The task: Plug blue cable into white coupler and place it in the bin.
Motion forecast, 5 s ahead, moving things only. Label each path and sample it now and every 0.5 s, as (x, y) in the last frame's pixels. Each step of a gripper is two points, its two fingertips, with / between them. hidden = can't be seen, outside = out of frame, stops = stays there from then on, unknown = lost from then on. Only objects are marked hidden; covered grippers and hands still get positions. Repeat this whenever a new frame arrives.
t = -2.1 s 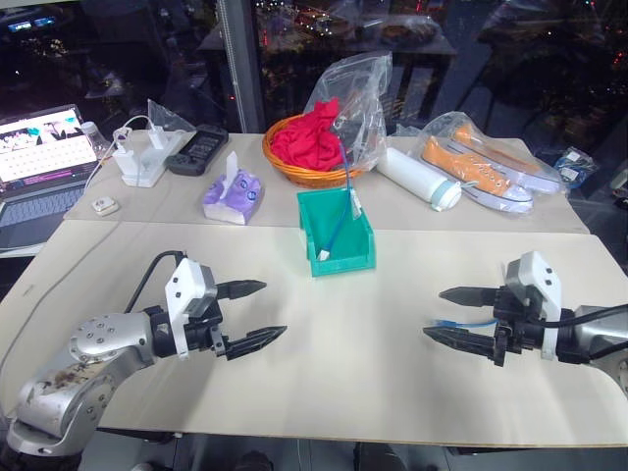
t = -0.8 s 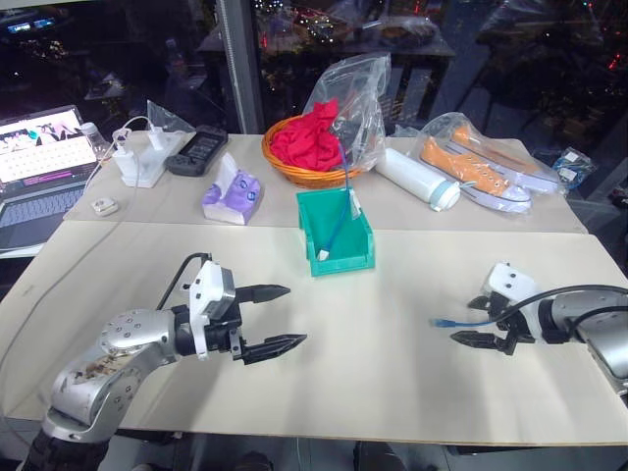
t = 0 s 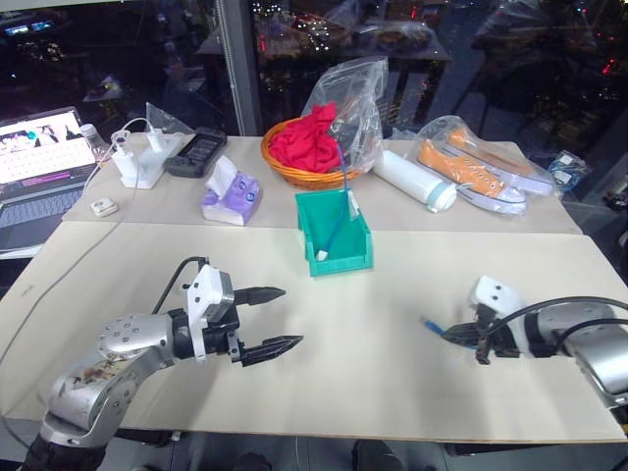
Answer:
blue ethernet cable: (486, 339) (365, 339) (370, 339) (370, 339) (361, 336) (381, 278) (400, 259) (406, 269) (410, 267) (411, 262) (427, 251)
left gripper: (286, 291)/(304, 338) (284, 291)/(299, 338) (309, 305)/(317, 349) (306, 318)/(309, 360) (313, 339)/(313, 345) (331, 289)/(331, 297) (353, 280)/(355, 287) (356, 287)/(358, 295) (358, 287)/(360, 295) (360, 284)/(362, 292) (325, 265)/(333, 278)
right gripper: (444, 333)/(442, 337) (325, 338)/(323, 342) (344, 312)/(336, 342) (378, 276)/(361, 302) (394, 279)/(374, 301) (403, 315)/(384, 333) (358, 297)/(355, 294) (357, 289)/(352, 278) (362, 289)/(357, 279) (363, 288)/(360, 281) (377, 276)/(373, 269)

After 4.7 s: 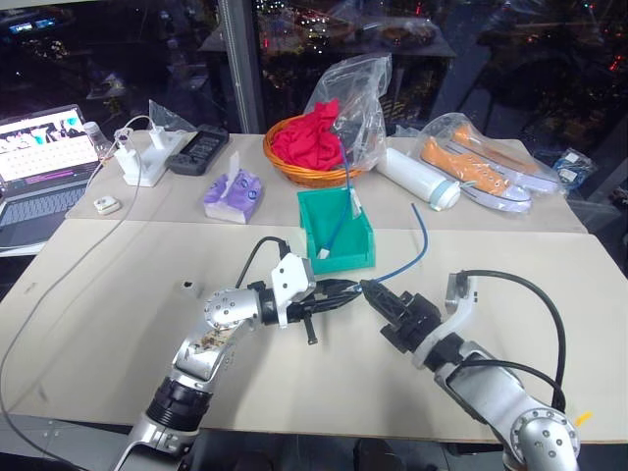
blue ethernet cable: (410, 261) (439, 244) (432, 238) (414, 237) (412, 235) (413, 235) (413, 235) (420, 227) (396, 235) (382, 241) (384, 244)
small white coupler: (189, 287) (189, 287) (189, 287) (189, 287) (189, 287) (187, 290) (199, 287) (319, 304) (349, 309) (352, 312) (353, 313)
left gripper: (360, 284)/(362, 291) (302, 252)/(314, 268) (209, 276)/(242, 283) (166, 297)/(213, 300) (169, 293)/(213, 299) (178, 288)/(201, 292) (195, 288)/(210, 290) (313, 301)/(327, 310) (343, 306)/(356, 317) (346, 309)/(358, 320) (348, 309)/(361, 321)
right gripper: (363, 287)/(360, 281) (385, 268)/(382, 261) (381, 263)/(378, 256) (368, 263)/(365, 256) (366, 262)/(363, 255) (366, 262)/(363, 255) (366, 262)/(363, 255) (372, 269)/(368, 263) (364, 287)/(360, 285) (356, 296)/(351, 295) (357, 297)/(351, 295)

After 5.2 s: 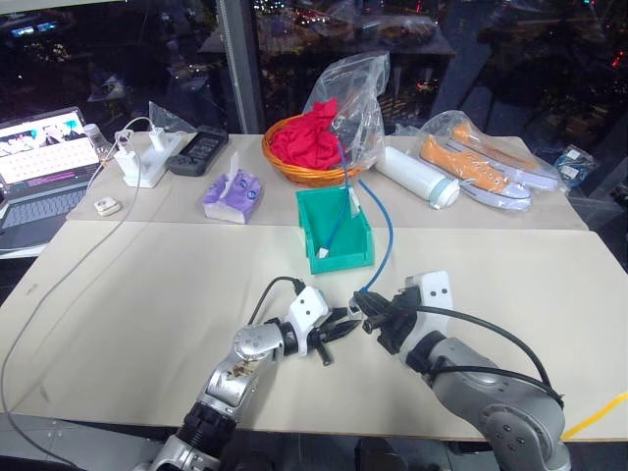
blue ethernet cable: (388, 244) (389, 248) (374, 245) (351, 245) (341, 249) (339, 251) (333, 253) (324, 258) (308, 270) (318, 270) (330, 264)
small white coupler: (354, 313) (354, 313) (353, 314) (349, 318) (344, 322) (345, 323) (345, 325) (339, 328) hidden (339, 334) (342, 333)
left gripper: (348, 309)/(362, 321) (348, 309)/(362, 321) (348, 310)/(361, 322) (344, 314)/(356, 326) (339, 318)/(352, 330) (340, 319)/(352, 331) (340, 320)/(352, 332) (334, 324)/(345, 335) (330, 327)/(340, 339) (333, 329)/(345, 341) (337, 327)/(349, 340)
right gripper: (359, 295)/(353, 293) (361, 299)/(356, 298) (359, 300)/(353, 299) (353, 303)/(348, 304) (349, 306)/(343, 307) (350, 306)/(344, 308) (349, 308)/(343, 310) (342, 311)/(336, 313) (334, 314)/(328, 317) (339, 315)/(332, 317) (345, 313)/(338, 316)

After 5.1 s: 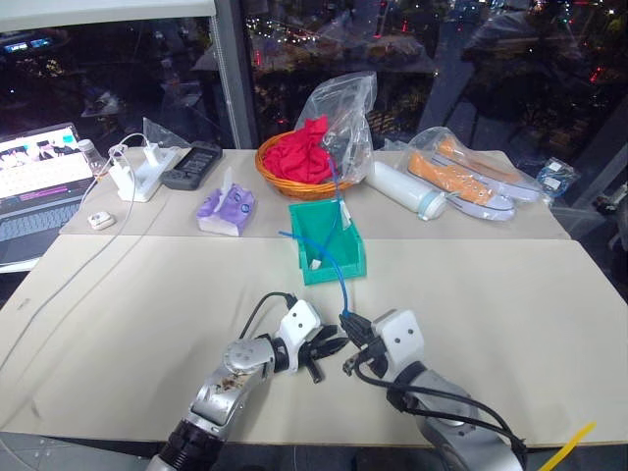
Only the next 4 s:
blue ethernet cable: (332, 263) (329, 257) (339, 260) (341, 263) (336, 264) (343, 261) (363, 180) (359, 157) (341, 195)
small white coupler: (342, 333) (339, 326) (343, 329) (346, 331) (346, 331) (350, 331) (340, 271) (333, 240) (335, 252)
left gripper: (338, 327)/(349, 339) (335, 322)/(346, 333) (339, 324)/(350, 336) (341, 326)/(352, 338) (341, 321)/(352, 336) (341, 308)/(353, 330) (319, 290)/(337, 313) (302, 280)/(322, 301) (269, 263)/(292, 280)
right gripper: (346, 313)/(339, 316) (343, 304)/(337, 306) (348, 311)/(341, 313) (351, 316)/(344, 318) (350, 316)/(343, 318) (354, 314)/(347, 316) (352, 252)/(346, 253) (359, 200)/(342, 198) (396, 183)/(364, 180)

